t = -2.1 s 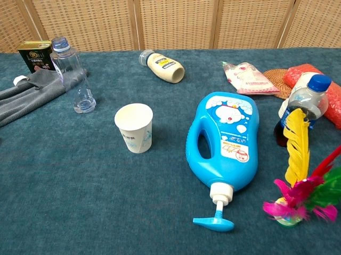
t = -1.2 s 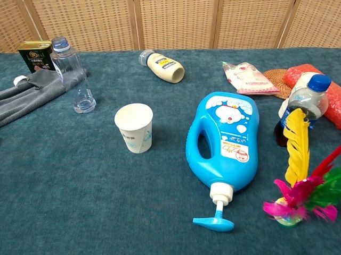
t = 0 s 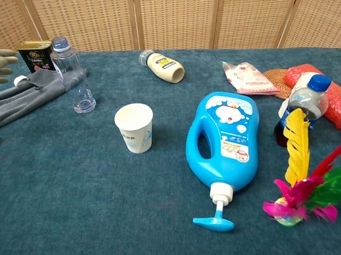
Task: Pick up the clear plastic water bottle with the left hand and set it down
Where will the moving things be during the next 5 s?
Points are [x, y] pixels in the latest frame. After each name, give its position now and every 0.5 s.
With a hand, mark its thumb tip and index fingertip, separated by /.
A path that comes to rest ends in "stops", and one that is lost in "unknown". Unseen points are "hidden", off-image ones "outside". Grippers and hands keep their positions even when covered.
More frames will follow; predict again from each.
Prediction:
clear plastic water bottle: [73, 78] [73, 78] [73, 78] [74, 77] [77, 76] [76, 77] [71, 75] [58, 59] [60, 62] [79, 68] [88, 69]
five-fingered robot hand: [7, 62]/[17, 53] [38, 65]/[45, 54] [55, 66]/[60, 53] [67, 64]/[73, 55] [78, 72]/[84, 64] [80, 80]/[86, 68] [75, 80]/[85, 69] [61, 68]/[75, 57] [61, 71]/[79, 55] [77, 78]/[98, 57] [86, 79]/[106, 56]

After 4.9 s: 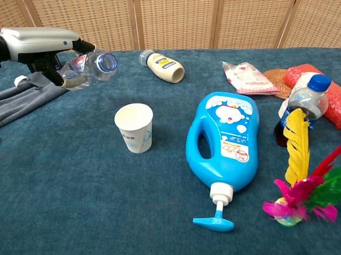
clear plastic water bottle: [88, 69] [84, 70] [91, 72] [100, 75] [108, 72] [111, 73] [110, 74] [111, 73] [110, 73] [99, 64] [73, 51]
five-fingered robot hand: [87, 79]/[107, 55] [83, 80]/[102, 57] [88, 80]/[112, 64] [95, 81]/[120, 70] [101, 76]/[127, 68] [103, 76]/[129, 70] [101, 75]/[127, 71] [102, 75]/[128, 70] [104, 79]/[129, 67] [98, 73]/[117, 53] [74, 59]/[90, 43]

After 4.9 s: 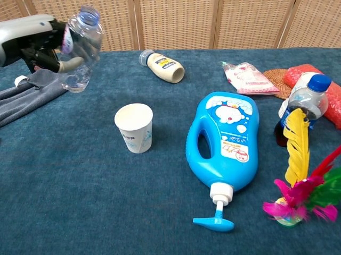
clear plastic water bottle: [82, 50] [48, 55] [40, 72] [37, 92] [42, 108] [40, 111] [37, 113] [34, 114] [33, 108] [37, 107] [38, 110]
five-fingered robot hand: [83, 60]/[97, 42] [50, 57]/[68, 44] [42, 77]/[61, 60] [39, 100]/[58, 79] [43, 115]/[62, 94] [42, 120]/[59, 97] [39, 123]/[56, 97] [37, 123]/[52, 96] [36, 117]/[50, 89] [40, 116]/[53, 88] [39, 113]/[52, 85]

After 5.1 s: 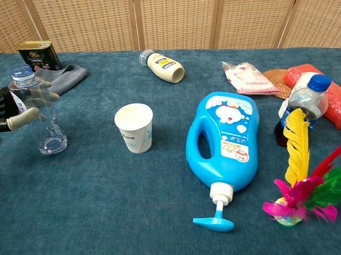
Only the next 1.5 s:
clear plastic water bottle: [38, 111] [34, 115] stops
five-fingered robot hand: [38, 111]/[51, 84] [26, 100]/[46, 78] [11, 83]/[38, 68] [2, 54]/[11, 43]

